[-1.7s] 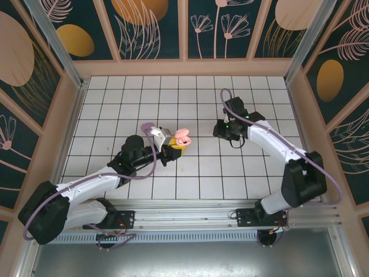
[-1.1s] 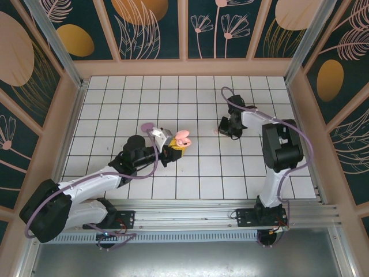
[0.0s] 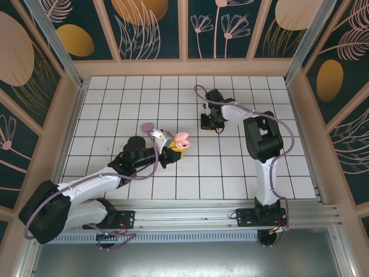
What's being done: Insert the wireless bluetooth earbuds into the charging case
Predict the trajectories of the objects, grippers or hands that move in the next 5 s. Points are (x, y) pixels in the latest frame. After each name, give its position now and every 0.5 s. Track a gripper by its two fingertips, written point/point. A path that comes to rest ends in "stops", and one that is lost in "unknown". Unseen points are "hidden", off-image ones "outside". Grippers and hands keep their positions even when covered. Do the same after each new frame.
robot's right gripper: (205, 128)/(205, 128) (208, 126)/(212, 128) (213, 129)/(216, 132) (215, 128)/(218, 131) (214, 130)/(218, 134) (215, 128)/(219, 132) (216, 128)/(218, 130) (218, 129)/(220, 129) (211, 123)/(212, 123) (200, 129)/(201, 129) (191, 136)/(191, 136)

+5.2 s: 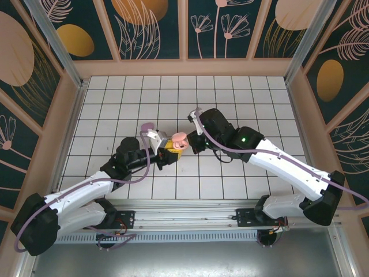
robot's left gripper: (179, 145)/(182, 150) (179, 145)/(182, 150) (179, 146)/(182, 151) (179, 147)/(182, 151) (179, 146)/(182, 151) (178, 144)/(181, 149) (178, 143)/(181, 148) (181, 139)/(184, 144) (182, 138)/(184, 144) (182, 138)/(184, 143) (182, 135)/(185, 141)
robot's right gripper: (190, 137)/(190, 137) (187, 140)/(188, 139) (186, 144)/(186, 143) (184, 145)/(187, 143) (183, 145)/(188, 142) (181, 143)/(186, 140) (190, 127)/(196, 125) (188, 121)/(193, 121) (186, 124)/(191, 123) (194, 133)/(199, 132) (189, 131)/(193, 134)

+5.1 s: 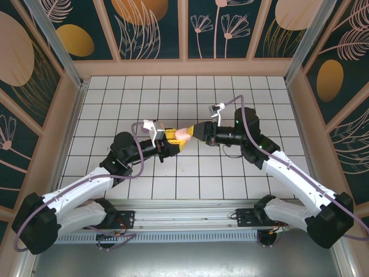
robot's left gripper: (182, 135)/(185, 140) (182, 133)/(185, 138) (175, 125)/(185, 139) (155, 125)/(171, 136) (154, 128)/(171, 138) (153, 129)/(171, 138) (128, 114)/(148, 115) (104, 126)/(125, 124) (100, 132)/(121, 128) (98, 130)/(119, 127) (98, 125)/(119, 122)
robot's right gripper: (188, 132)/(191, 134) (186, 131)/(188, 133) (190, 124)/(192, 126) (189, 129)/(192, 131) (189, 129)/(192, 131) (189, 125)/(200, 130) (224, 110)/(244, 115) (260, 132)/(279, 139) (258, 129)/(278, 135) (252, 128)/(271, 133) (251, 124)/(270, 128)

